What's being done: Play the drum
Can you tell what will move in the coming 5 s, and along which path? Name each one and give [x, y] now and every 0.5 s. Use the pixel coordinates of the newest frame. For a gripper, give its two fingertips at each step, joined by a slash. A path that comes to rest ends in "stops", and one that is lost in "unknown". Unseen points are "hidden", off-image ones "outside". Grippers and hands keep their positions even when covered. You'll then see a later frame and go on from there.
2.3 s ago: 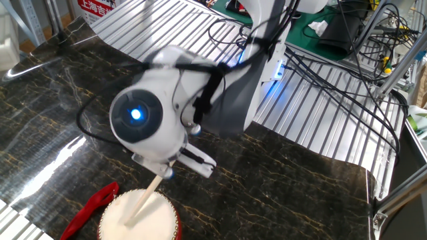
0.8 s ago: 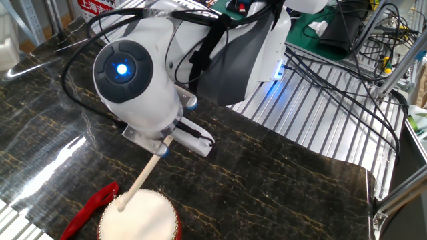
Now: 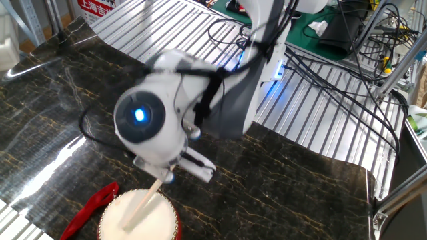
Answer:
wooden drumstick: [150, 196] [147, 194] [141, 189] [133, 185] [128, 200] [128, 209] [128, 219] [128, 225] stops
gripper: [177, 156]/[179, 158] [176, 159]/[179, 160] [171, 149]/[174, 151] [165, 147]/[167, 149] [161, 164]/[164, 166] [154, 182]/[157, 184] [149, 192]/[152, 194] stops

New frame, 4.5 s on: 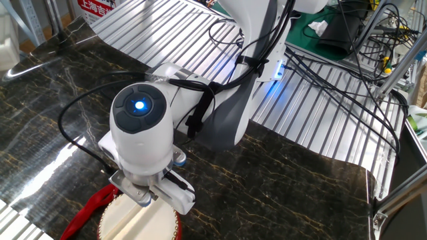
wooden drumstick: [129, 225] [129, 223] [129, 221] [128, 220] [128, 218] [128, 216] [128, 215] stops
gripper: [152, 193]/[155, 195] [152, 193]/[155, 195] [152, 193]/[155, 195] [147, 189]/[160, 199] [139, 181]/[167, 202] [139, 181]/[167, 202] [139, 181]/[167, 202] [139, 181]/[167, 202] [150, 167]/[150, 167] [155, 158]/[155, 158] [154, 142]/[154, 142]

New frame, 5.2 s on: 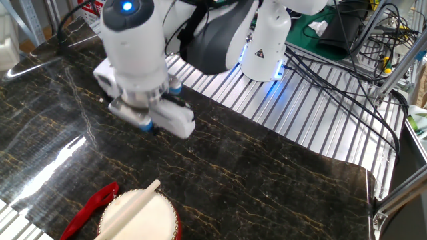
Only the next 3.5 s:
gripper: [154, 138]/[154, 138] [159, 120]/[159, 120] [163, 114]/[163, 114] [166, 113]/[166, 113] stops

